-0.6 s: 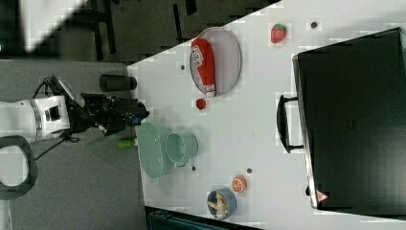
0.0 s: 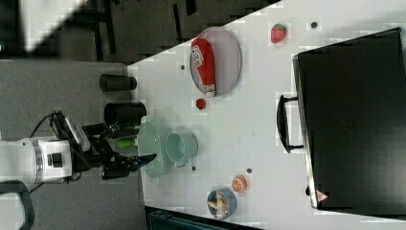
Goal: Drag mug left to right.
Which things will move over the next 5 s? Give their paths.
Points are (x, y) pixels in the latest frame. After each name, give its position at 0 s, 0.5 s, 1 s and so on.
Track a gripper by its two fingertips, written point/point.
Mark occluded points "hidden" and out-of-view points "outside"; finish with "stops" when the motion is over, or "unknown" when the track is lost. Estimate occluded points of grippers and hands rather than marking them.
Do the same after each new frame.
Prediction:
green mug: (182, 147) (182, 147) (182, 147) (182, 147) (182, 148) (183, 148) (183, 149) (195, 147) (206, 143) (216, 141) (224, 138)
black robot gripper: (156, 155)/(138, 131) (164, 154)/(148, 138) (173, 153)/(158, 144) (181, 152)/(168, 151) (187, 150)/(176, 150) (193, 149)/(184, 149) (199, 147)/(192, 148) (211, 144)/(207, 144) (222, 139)/(218, 140) (232, 136)/(228, 136) (241, 134)/(237, 135)

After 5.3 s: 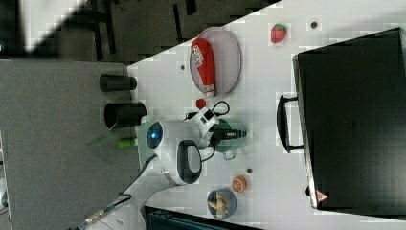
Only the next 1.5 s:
green mug: (229, 137) (237, 136) (245, 136) (252, 136)
black robot gripper: (246, 133)/(242, 134) (257, 133)/(247, 134) (267, 133)/(252, 134) (277, 132)/(257, 133)

